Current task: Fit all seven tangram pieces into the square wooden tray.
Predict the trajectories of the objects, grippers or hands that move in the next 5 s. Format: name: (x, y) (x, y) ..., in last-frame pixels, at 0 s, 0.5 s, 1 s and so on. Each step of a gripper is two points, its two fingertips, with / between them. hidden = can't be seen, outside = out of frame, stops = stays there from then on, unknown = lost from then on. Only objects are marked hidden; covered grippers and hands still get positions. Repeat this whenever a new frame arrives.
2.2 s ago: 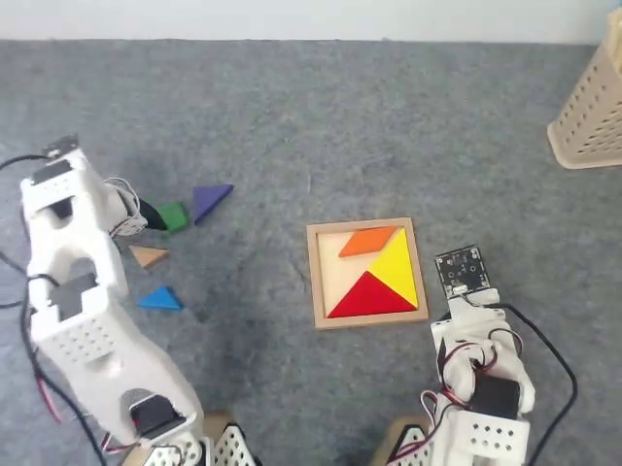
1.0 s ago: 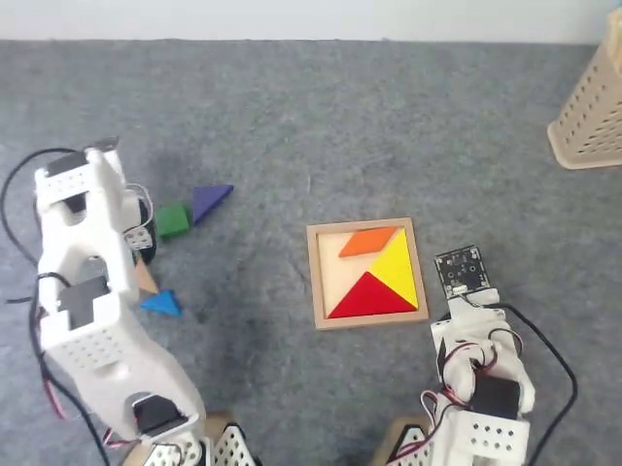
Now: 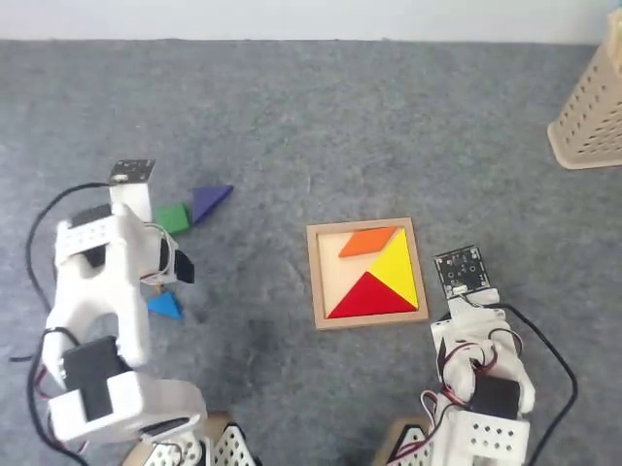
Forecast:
small tan triangle: (150, 280) (150, 280) (150, 280) (150, 280) hidden hidden (341, 266) (354, 267) stops
left gripper: (141, 276)/(192, 282) (131, 273)/(171, 273) (135, 275)/(166, 279) (147, 270)/(172, 277) (169, 257)/(195, 262) (263, 256)/(285, 267) (329, 256)/(349, 272) (342, 257)/(361, 274) (339, 255)/(360, 272) (329, 250)/(347, 265) (340, 261)/(358, 277)

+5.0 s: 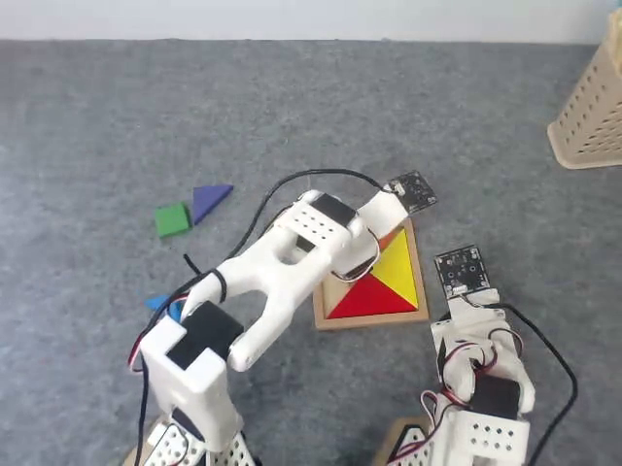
small tan triangle: (356, 266) (354, 266) (352, 267) (350, 268) (348, 270) (352, 271) (357, 268) (355, 265) hidden hidden (344, 261)
left gripper: (340, 261)/(358, 277) (328, 261)/(347, 277) (327, 262)/(344, 278) (332, 258)/(350, 273) (334, 253)/(352, 269) (340, 257)/(357, 272) (348, 259)/(363, 274) (329, 265)/(344, 279) (335, 273)/(349, 288) (326, 267)/(340, 281) (312, 257)/(326, 271)

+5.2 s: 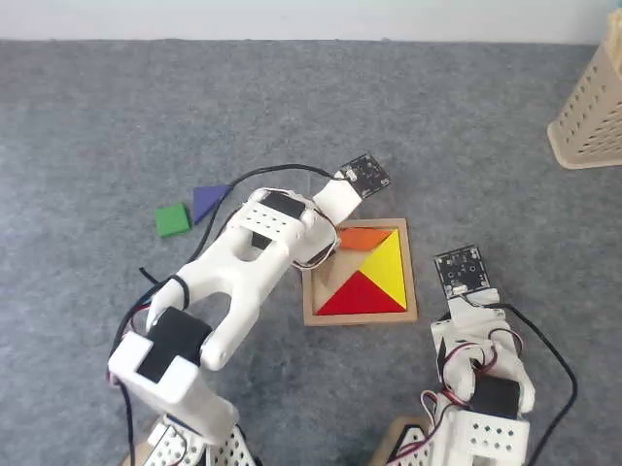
small tan triangle: (344, 261) (339, 266) (318, 260) (311, 256) (310, 256) (310, 256) hidden hidden hidden hidden (330, 252)
square wooden tray: (358, 272) (358, 272) (341, 264) stops
orange parallelogram: (362, 239) (363, 240) (346, 231) (339, 229) (339, 229) (339, 229) (339, 229) (339, 229) (339, 229) hidden hidden
large red triangle: (360, 299) (360, 299) (342, 289) stops
large yellow triangle: (387, 268) (387, 268) (371, 261) stops
left gripper: (306, 253)/(321, 267) (320, 260)/(333, 274) (301, 249)/(315, 262) (291, 242)/(303, 254) (289, 237)/(301, 249) (294, 255)/(307, 269) (300, 258)/(313, 271) (306, 261)/(319, 274) (312, 261)/(325, 274) (319, 252)/(331, 265) (325, 244)/(338, 255)

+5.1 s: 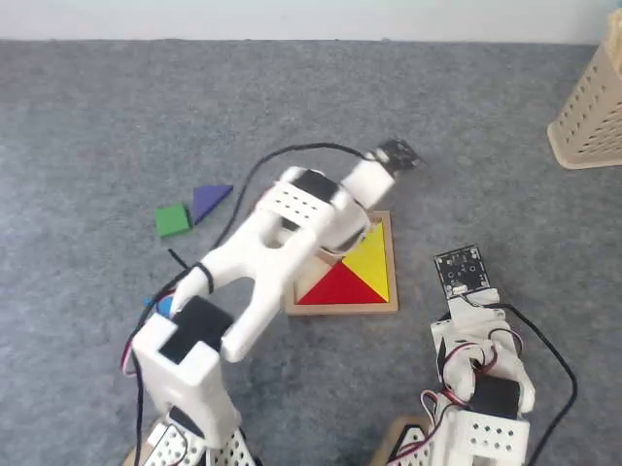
left gripper: (327, 242)/(339, 253) (316, 239)/(329, 250) (316, 236)/(329, 247) (332, 233)/(345, 244) (334, 238)/(347, 249) (317, 250)/(330, 262) (288, 252)/(305, 263) (230, 246)/(258, 255) (173, 240)/(211, 247) (142, 232)/(184, 238) (149, 223)/(185, 228)

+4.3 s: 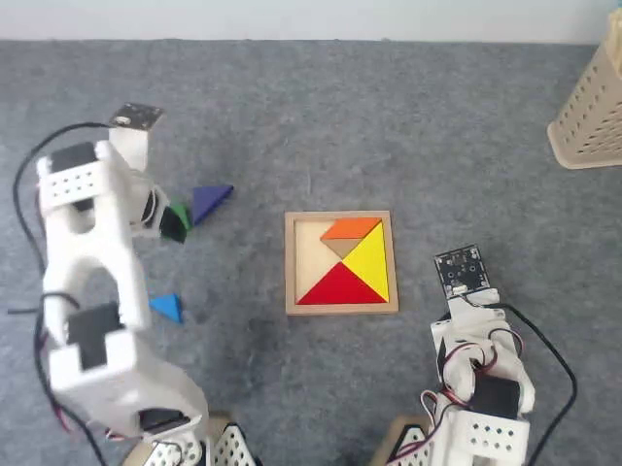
green square: (171, 220) (169, 220) (169, 227) (169, 234) (168, 236) (167, 240) (167, 244) (165, 251) (164, 252) (162, 253) (169, 259)
left gripper: (138, 236)/(183, 243) (148, 225)/(186, 231) (148, 223)/(179, 227) (148, 223)/(172, 227) (152, 228)/(179, 231) (155, 232)/(185, 236) (155, 237)/(184, 243) (154, 242)/(180, 252) (134, 240)/(175, 247) (144, 249)/(184, 259) (154, 251)/(188, 264)

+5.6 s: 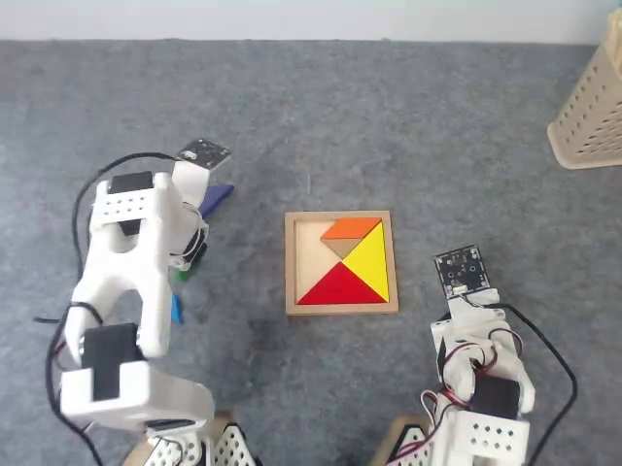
green square: (178, 266) (201, 257) (309, 248) (316, 247) (315, 251) (315, 257) (315, 261) (315, 259) (314, 255) (316, 257) (322, 263)
left gripper: (167, 252)/(192, 269) (190, 247)/(214, 263) (298, 240)/(322, 257) (308, 237)/(331, 257) (307, 239)/(337, 261) (306, 244)/(340, 267) (305, 248)/(338, 272) (297, 241)/(328, 261) (278, 225)/(304, 240) (279, 235)/(298, 246) (278, 231)/(294, 242)

